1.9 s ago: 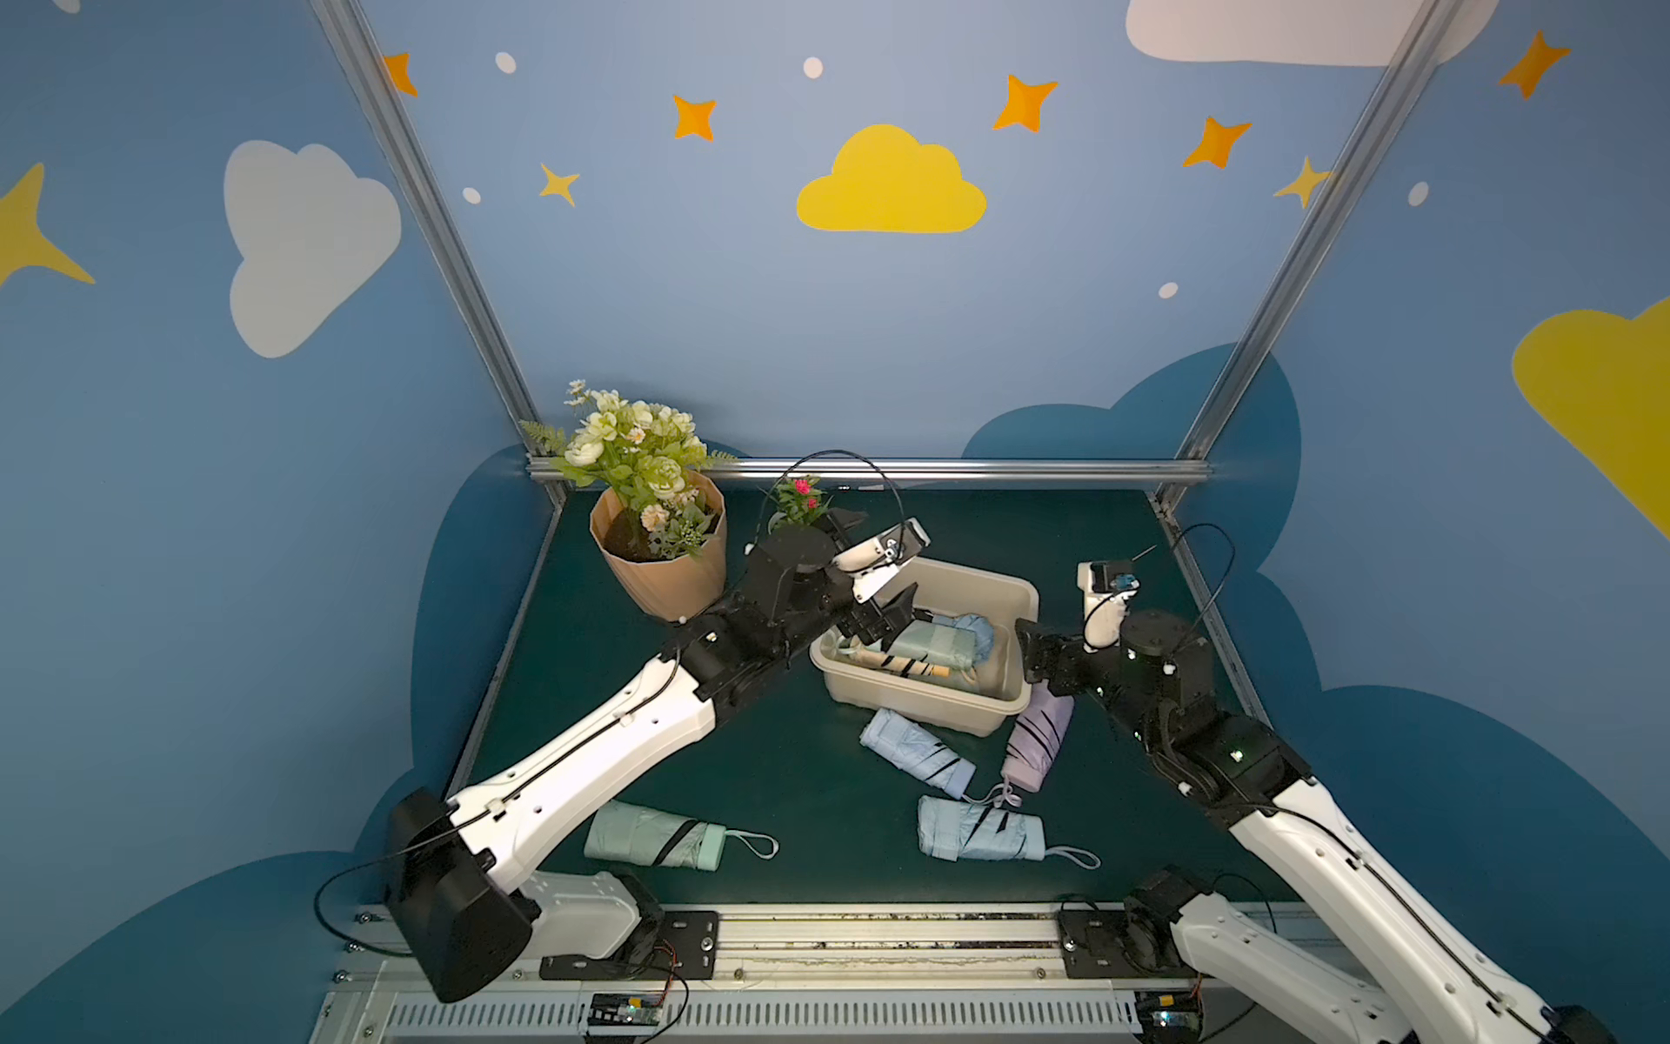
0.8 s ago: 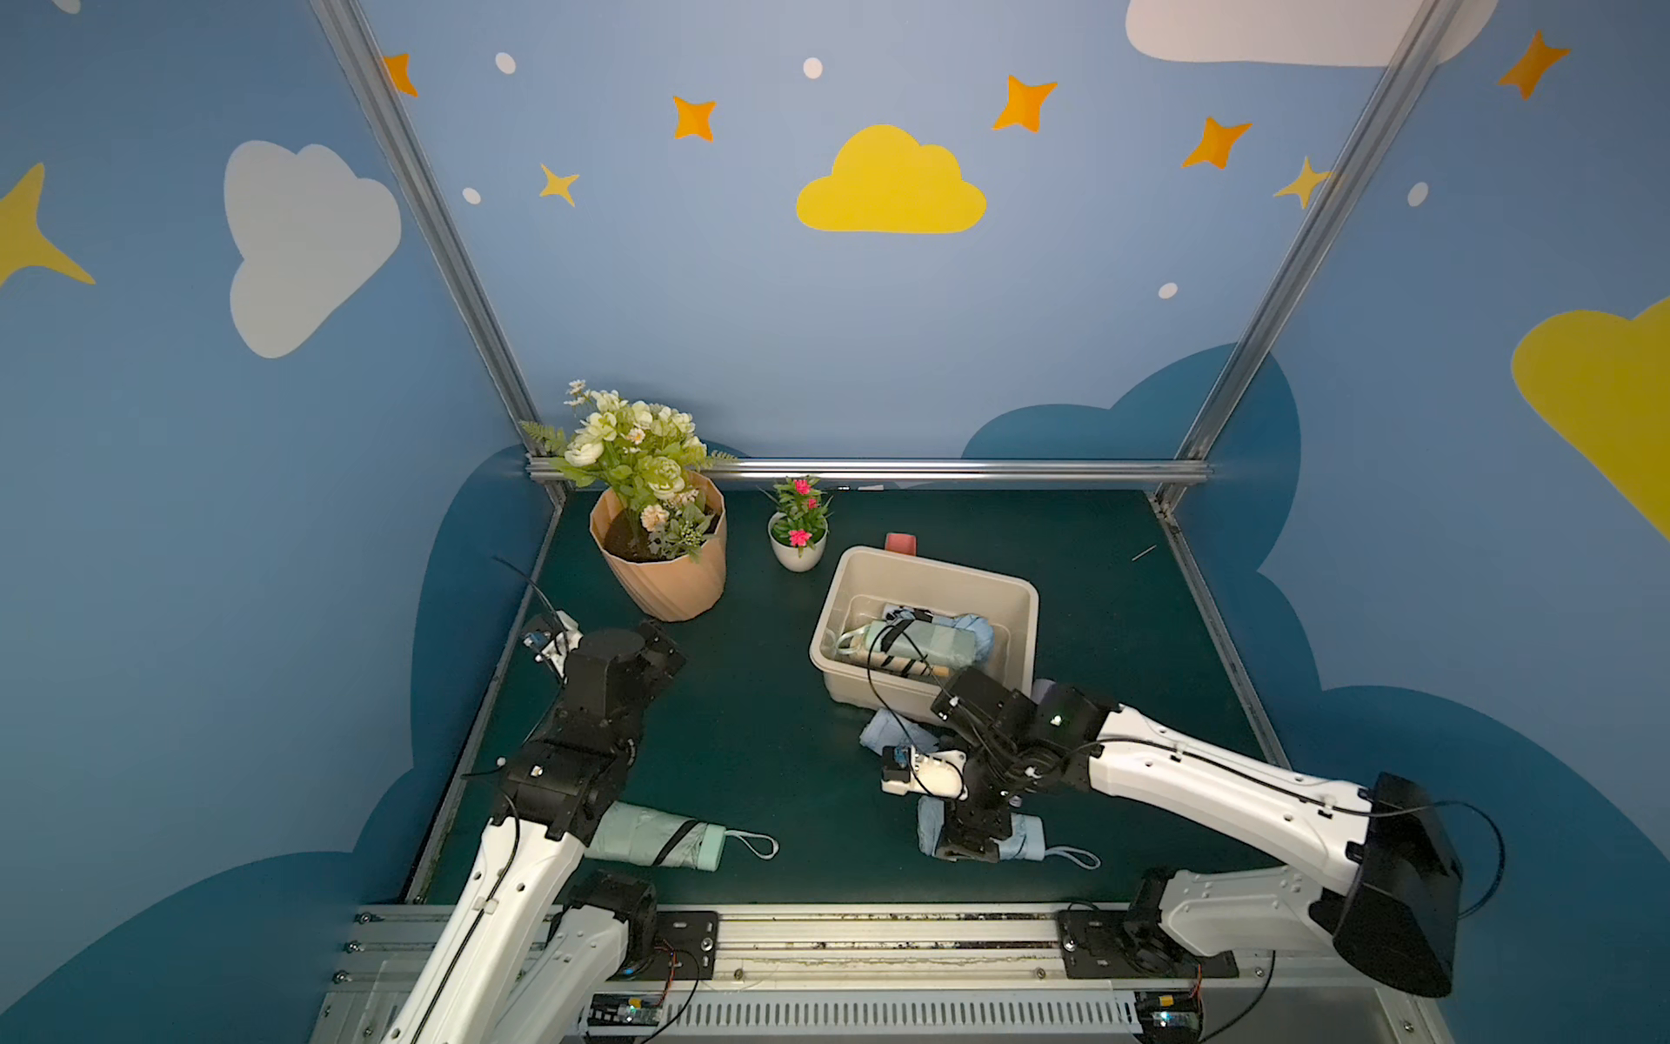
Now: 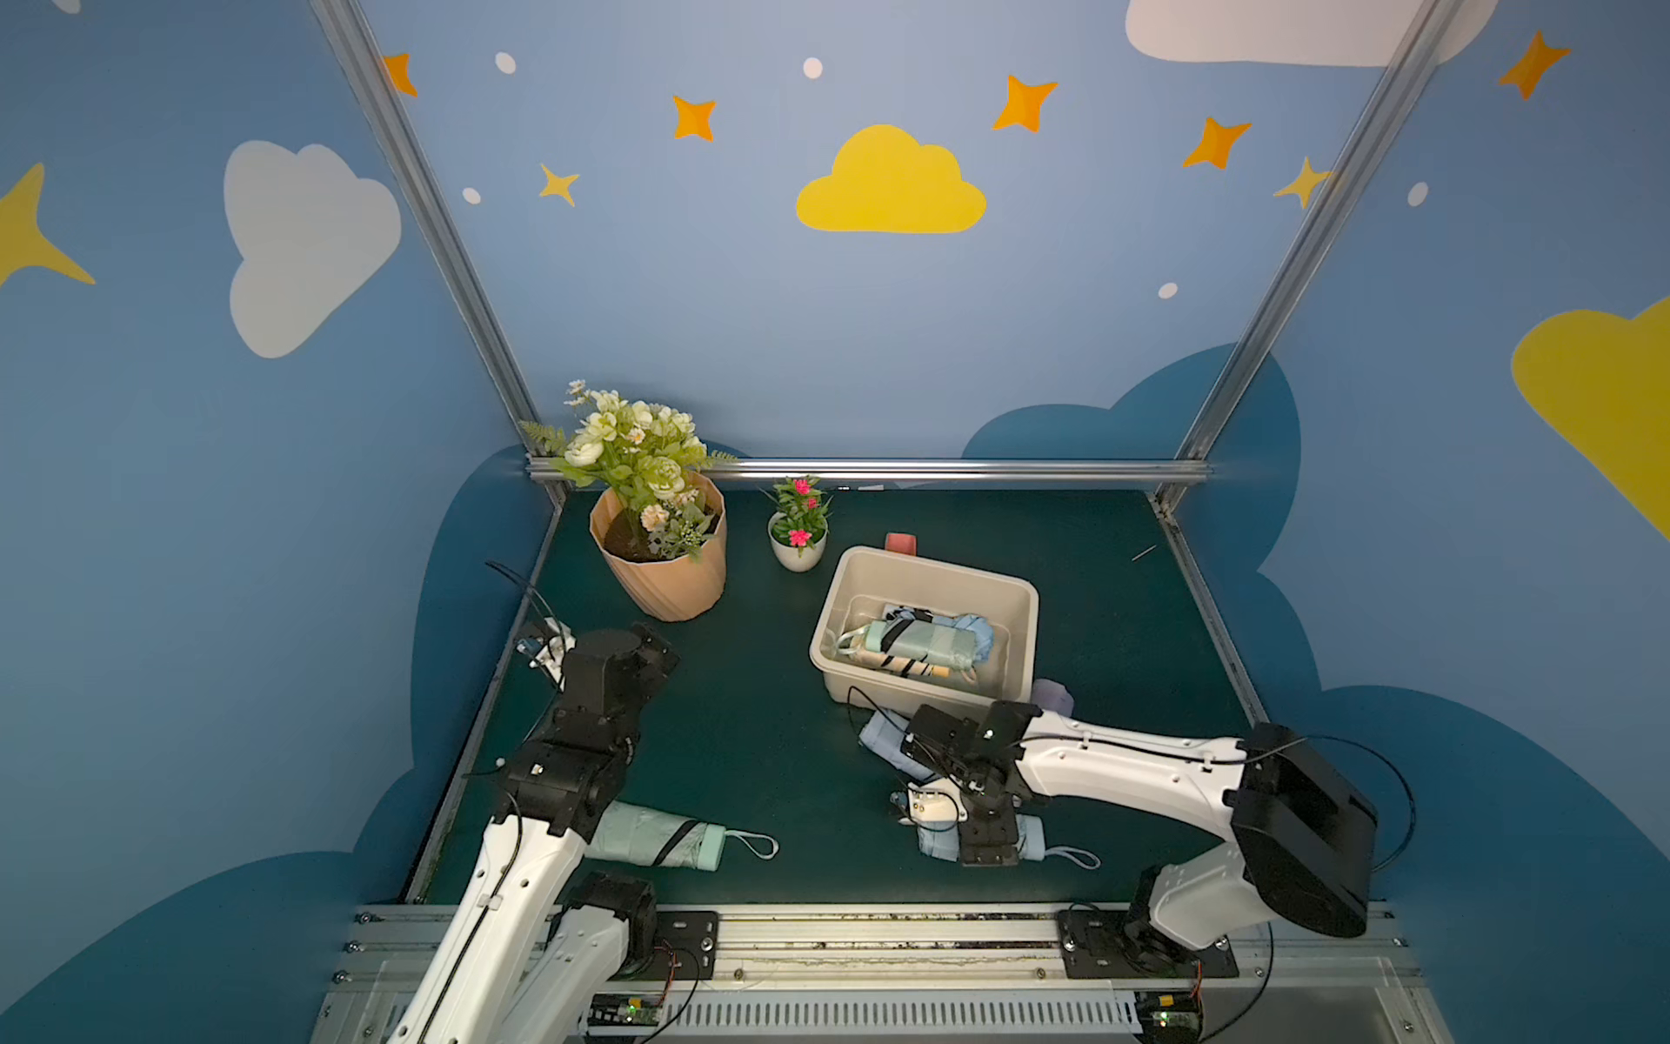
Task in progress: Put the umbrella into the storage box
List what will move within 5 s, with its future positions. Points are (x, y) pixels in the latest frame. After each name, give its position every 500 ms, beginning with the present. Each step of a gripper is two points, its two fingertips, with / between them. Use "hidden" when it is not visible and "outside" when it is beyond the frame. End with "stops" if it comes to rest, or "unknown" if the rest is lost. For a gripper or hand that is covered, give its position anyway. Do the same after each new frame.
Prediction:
light blue folded umbrella: (981, 830) (975, 829) (965, 828) (946, 821) (904, 794) (886, 751) (885, 757) (878, 801) (872, 812) stops
periwinkle blue folded umbrella: (916, 757) (906, 754) (903, 754) (899, 754) (906, 765) (912, 763) (868, 760) (815, 755) stops
robot's left gripper: (595, 684)/(645, 630) (593, 689)/(643, 634) (589, 689)/(639, 634) (587, 689)/(638, 634) (588, 690)/(638, 634) (590, 698)/(638, 641) (607, 710)/(653, 654) (616, 725)/(660, 668) stops
robot's right gripper: (982, 855)/(972, 785) (977, 858)/(970, 799) (968, 849)/(963, 807) (943, 838)/(937, 796) (919, 803)/(916, 761) (915, 755)/(919, 713) (897, 789)/(900, 749) (868, 826)/(869, 787) (883, 843)/(887, 772) (904, 843)/(913, 773) (898, 865)/(892, 800)

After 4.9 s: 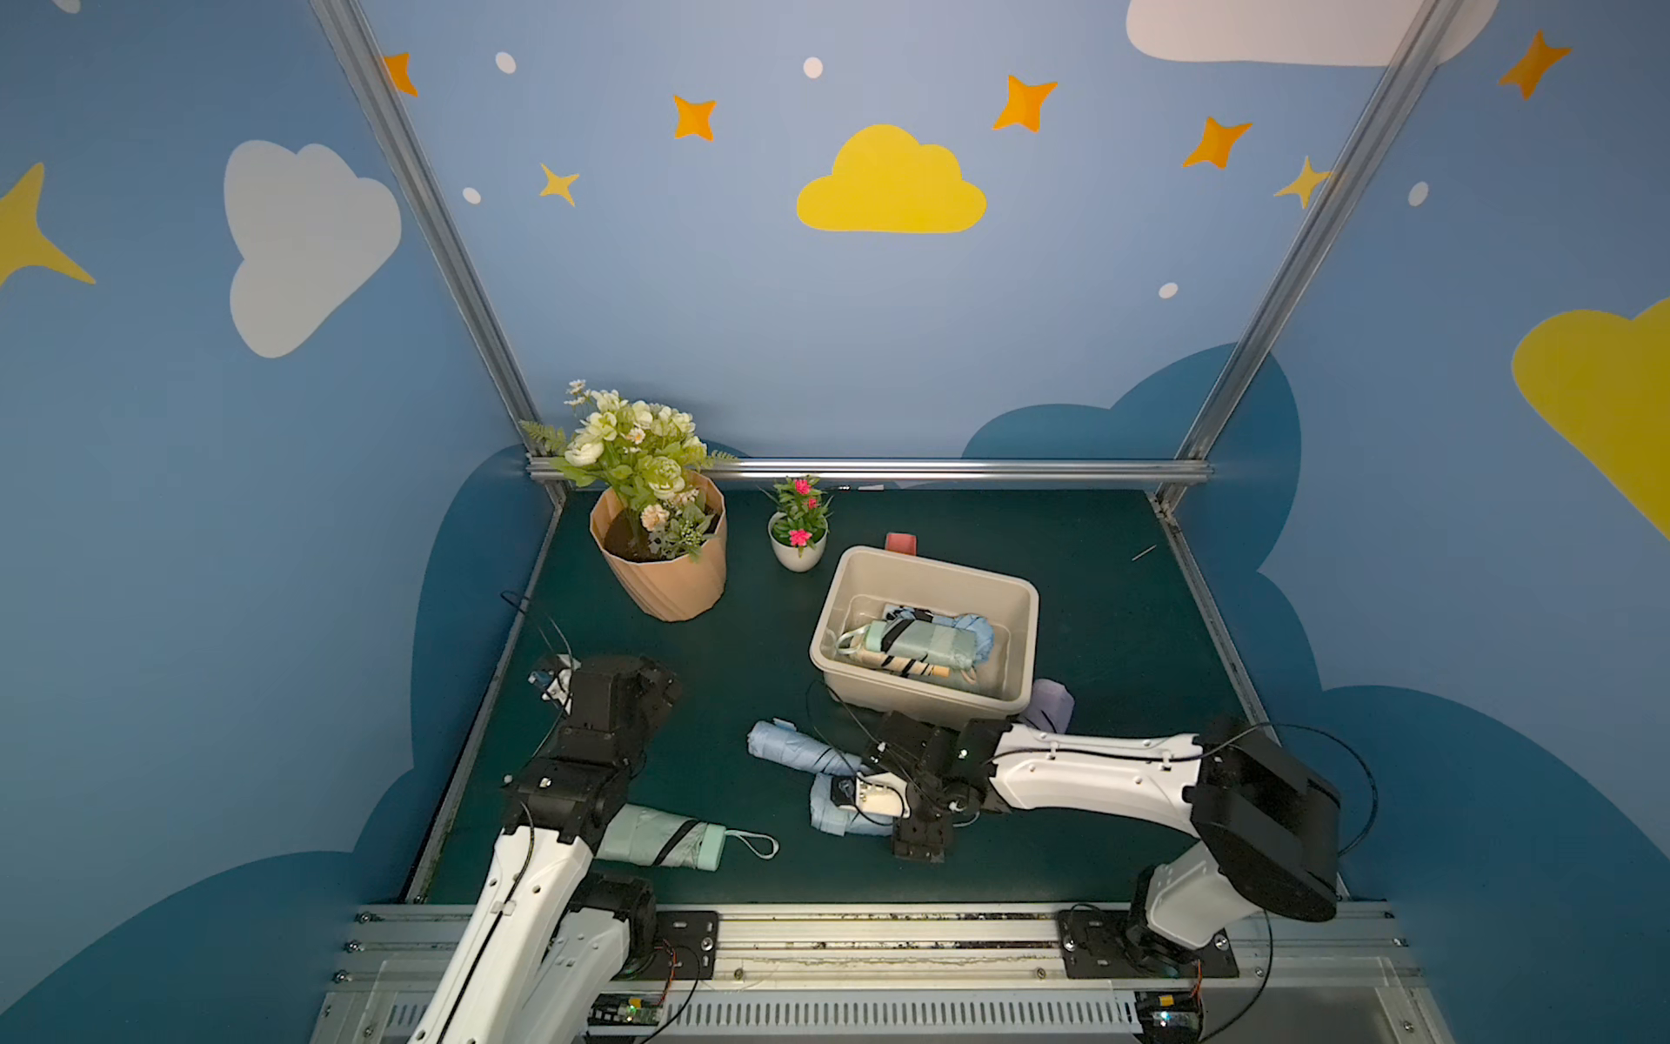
light blue folded umbrella: (872, 812) (853, 827) (856, 833) (853, 833) (838, 812) (877, 692) (904, 637) (910, 644) (905, 664) stops
robot's left gripper: (614, 724)/(658, 667) (613, 732)/(657, 675) (612, 735)/(654, 677) (609, 736)/(652, 678) (610, 737)/(653, 678) (620, 738)/(663, 680) (642, 734)/(681, 678) (647, 739)/(683, 681) (645, 747)/(680, 688) (722, 758)/(757, 699) (789, 773)/(810, 717)
robot's right gripper: (901, 848)/(900, 785) (880, 851)/(874, 781) (859, 860)/(854, 795) (853, 849)/(850, 814) (838, 829)/(836, 792) (850, 721)/(860, 686) (901, 609)/(914, 579) (900, 672)/(905, 643) (896, 680)/(907, 623) (904, 646)/(929, 581) (920, 661)/(955, 601)

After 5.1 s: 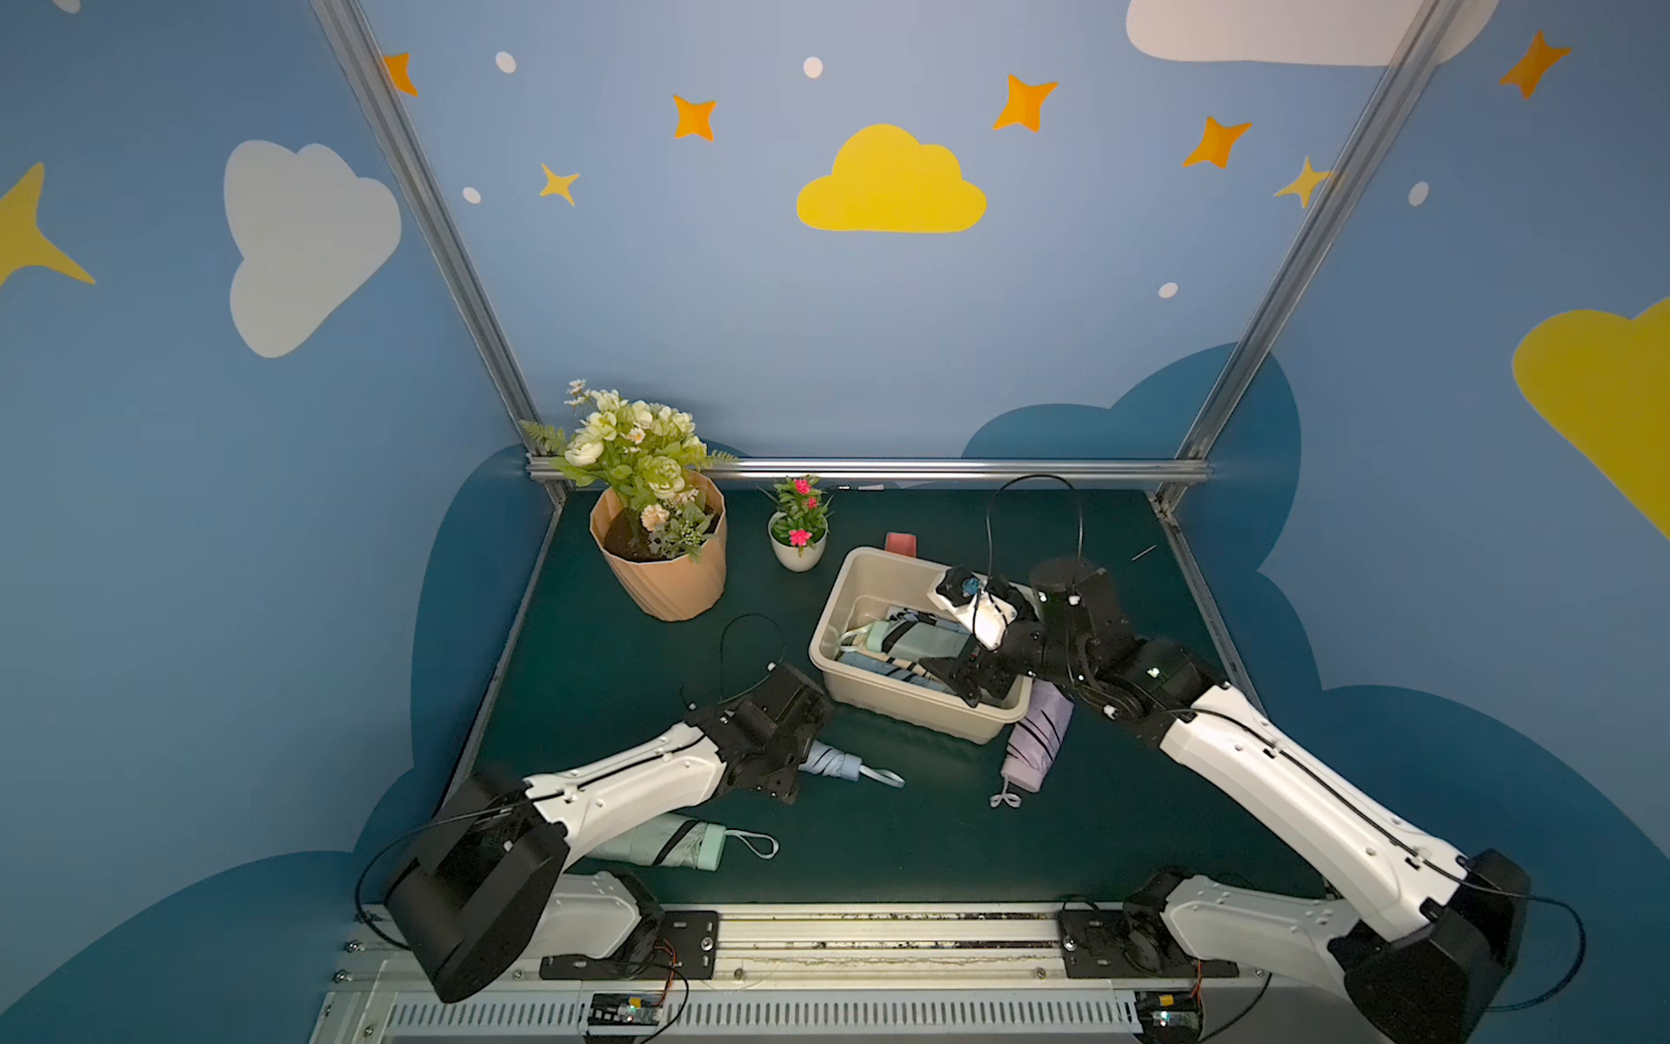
periwinkle blue folded umbrella: (806, 752) (798, 757) (811, 668) (891, 607) (932, 633) (934, 622) stops
robot's left gripper: (794, 773)/(812, 721) (797, 766)/(803, 746) (800, 657)/(816, 646) (902, 569)/(915, 584) (922, 613)/(920, 631) (935, 565)/(926, 628) (886, 503)/(929, 567) (730, 560)/(801, 552) (689, 624)/(741, 585) stops
robot's right gripper: (923, 661)/(958, 602) (933, 661)/(972, 606) (950, 637)/(998, 592) (1025, 604)/(1085, 574) (1059, 617)/(1124, 590) (1053, 619)/(1118, 591) (1069, 619)/(1131, 620) (1078, 688)/(1131, 733) (1031, 732)/(1073, 781) (1018, 705)/(1046, 736) (1018, 710)/(1046, 738)

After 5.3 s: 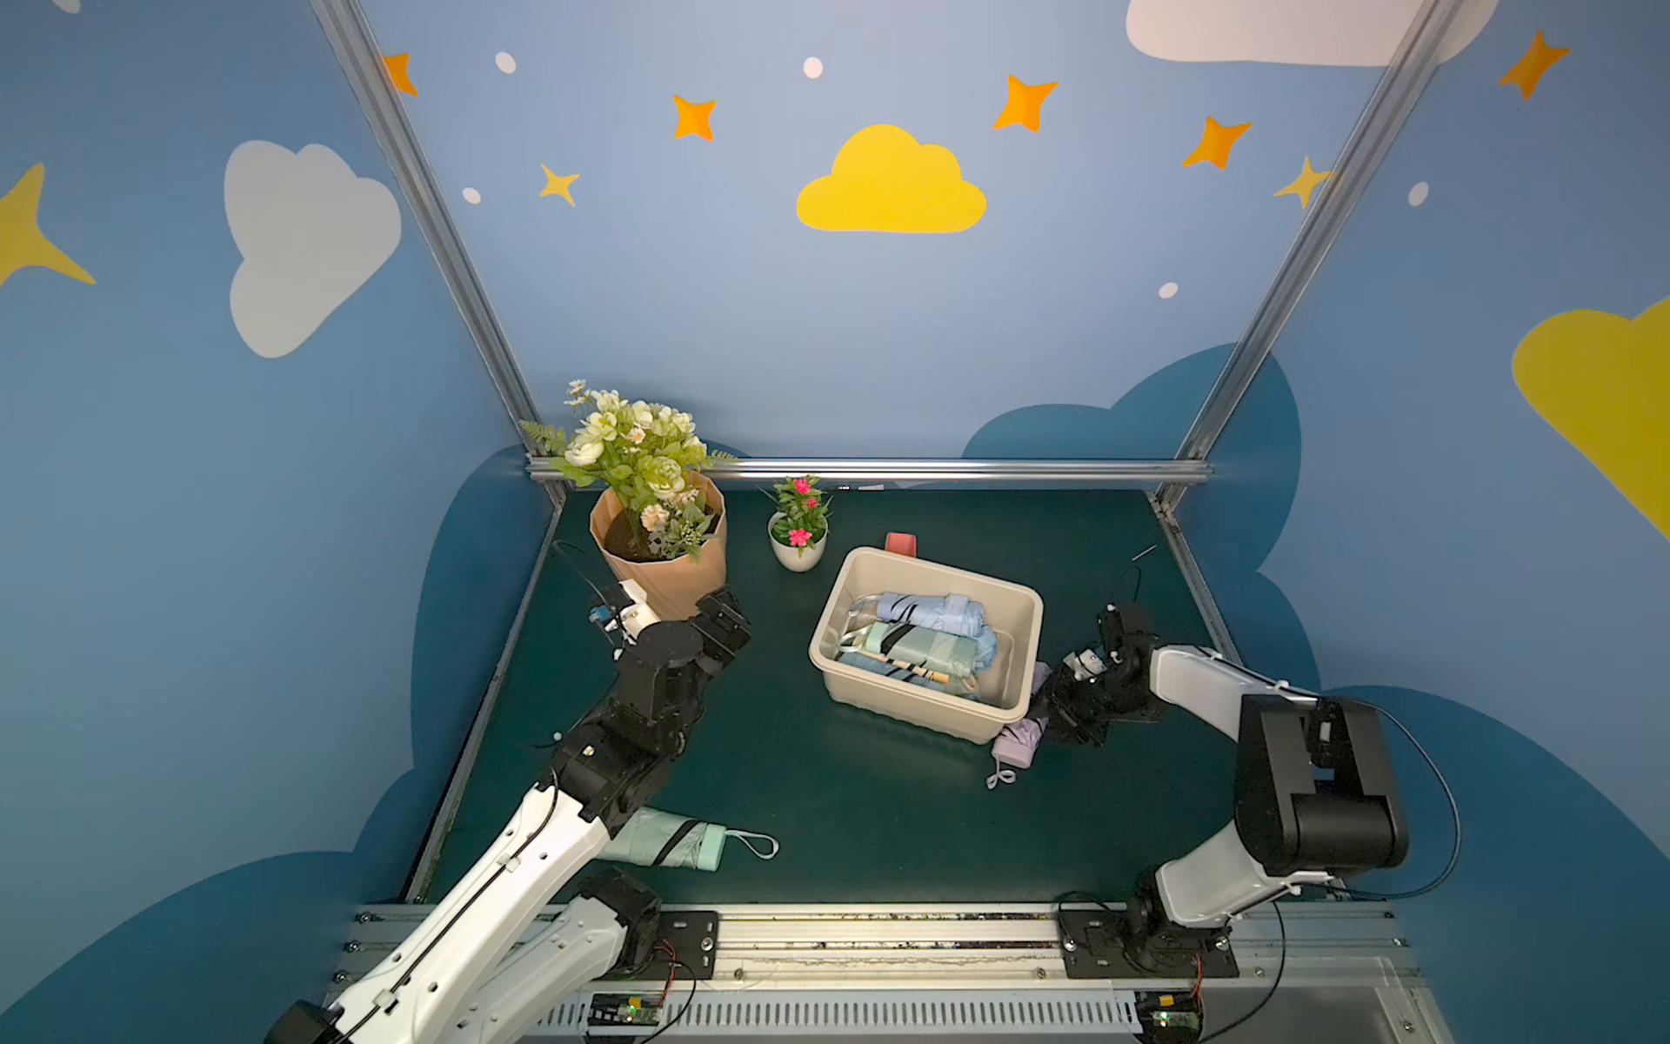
lilac folded umbrella: (1028, 715) (1052, 715) (1104, 692) (1114, 752) (1122, 756) (1131, 760) (1135, 765) (1137, 727) (1123, 659) (1036, 567) (945, 608)
robot's left gripper: (679, 633)/(726, 589) (676, 639)/(721, 593) (672, 642)/(718, 596) (664, 657)/(707, 608) (651, 678)/(692, 627) (646, 687)/(685, 635) (641, 691)/(678, 637) (641, 691)/(677, 637) (641, 695)/(677, 641) (626, 733)/(659, 671) (623, 783)/(656, 714)
robot's right gripper: (1022, 714)/(1036, 728) (1054, 716)/(1065, 728) (1111, 689)/(1120, 697) (1130, 607)/(1131, 607) (1099, 682)/(1155, 708) (1085, 712)/(1150, 728) (1097, 728)/(1135, 737) (1105, 695)/(1131, 705) (1126, 612)/(1152, 623) (995, 515)/(1021, 509) (897, 589)/(914, 571)

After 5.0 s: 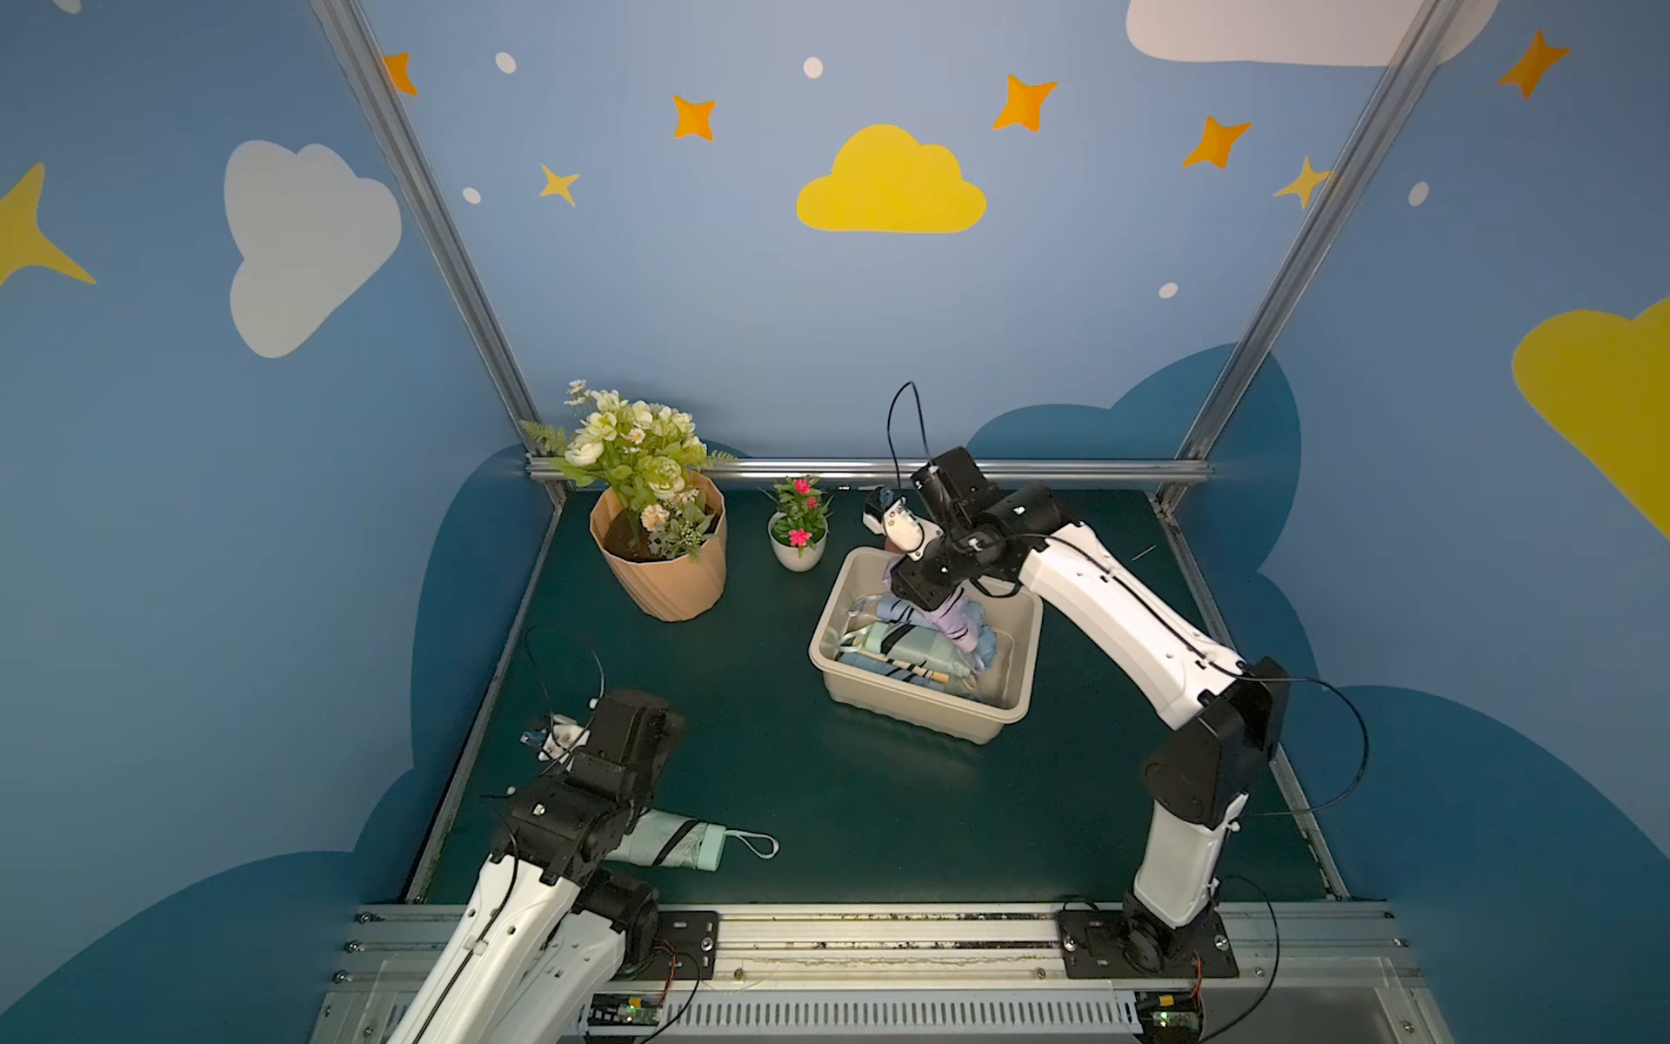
mint green folded umbrella: (655, 838) (655, 838) (655, 838) (660, 829) (653, 807) (650, 684) (791, 603) (906, 635) (931, 671) stops
robot's left gripper: (623, 783)/(657, 714) (621, 827)/(652, 753) (641, 862)/(666, 787) (665, 860)/(681, 811) (664, 836)/(675, 801) (638, 706)/(663, 684) (769, 554)/(795, 578) (911, 604)/(907, 638) (934, 614)/(918, 670) (917, 552)/(931, 630) (623, 584)/(700, 581)
robot's right gripper: (898, 588)/(915, 571) (888, 624)/(917, 589) (890, 597)/(939, 555) (914, 585)/(971, 552) (950, 570)/(1010, 550) (994, 561)/(1058, 554) (1026, 562)/(1090, 562) (1064, 581)/(1131, 586) (1077, 590)/(1145, 596) (1085, 589)/(1154, 599) (1136, 632)/(1206, 660)

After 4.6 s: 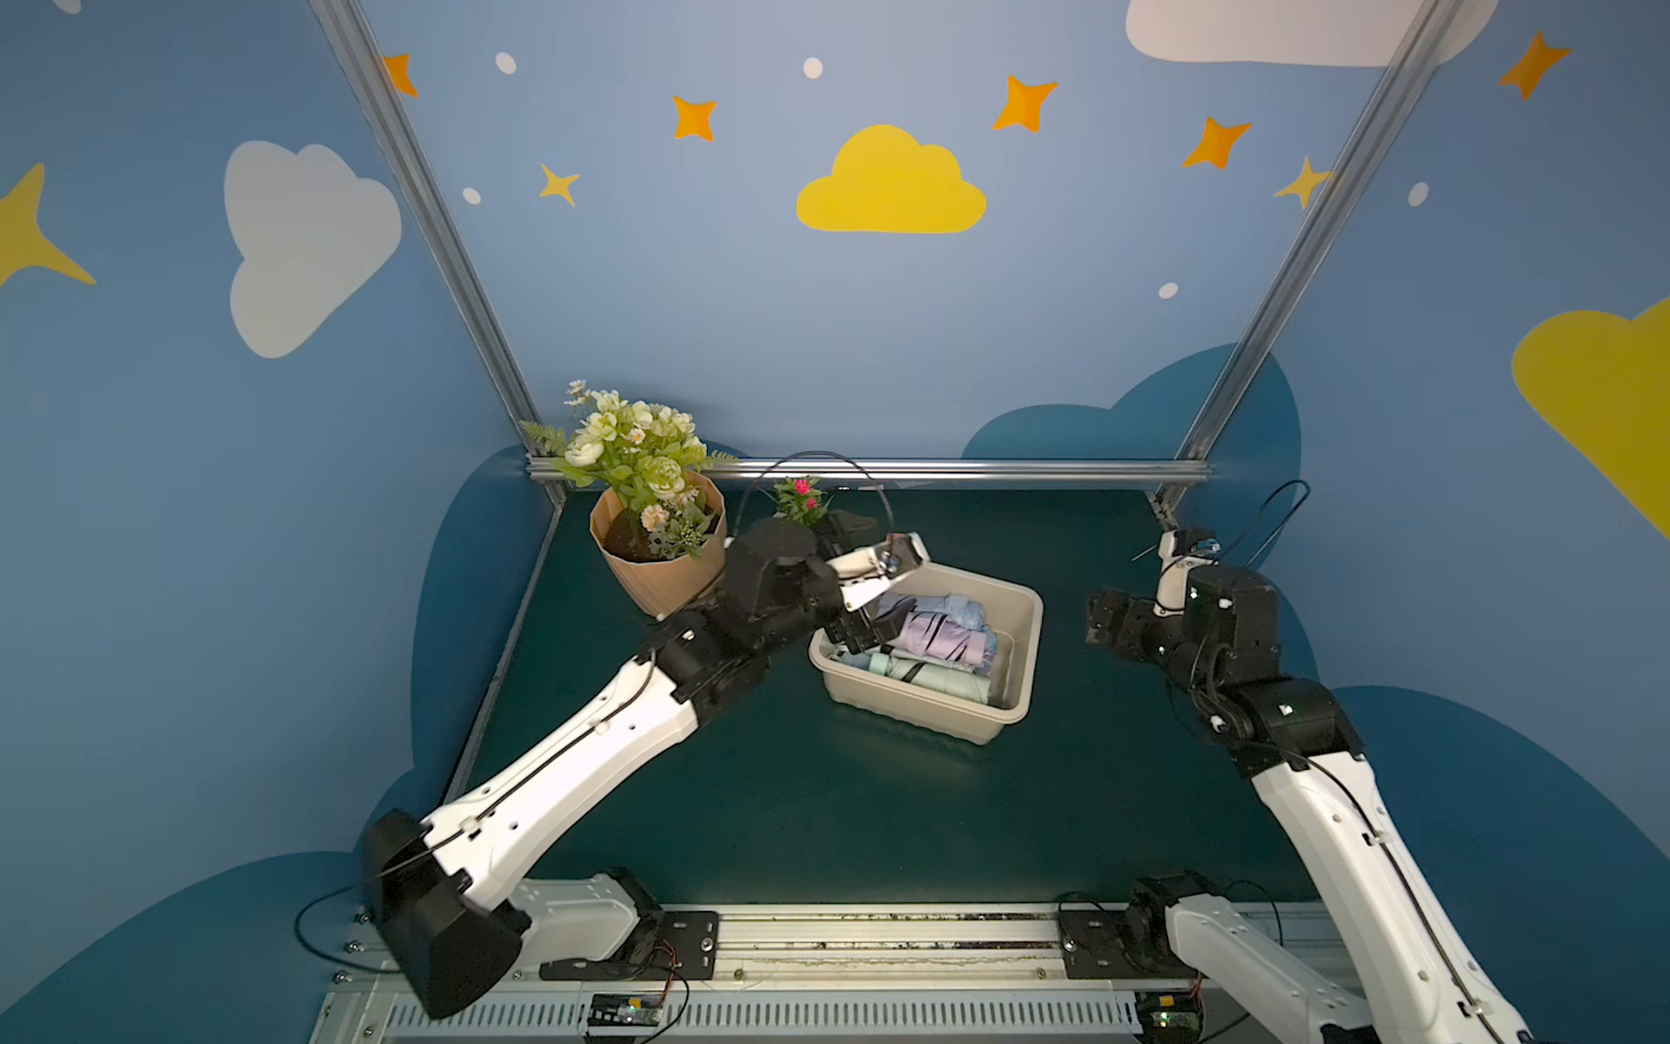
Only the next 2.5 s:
robot's left gripper: (872, 522)/(910, 595) (592, 612)/(667, 597) (596, 674)/(660, 657) (630, 642)/(693, 637) (643, 637)/(704, 636) (643, 638)/(704, 636)
robot's right gripper: (1093, 593)/(1165, 606) (1140, 637)/(1208, 667) (1096, 654)/(1158, 674) (1073, 641)/(1132, 648) (1067, 632)/(1126, 636) (1064, 634)/(1123, 636)

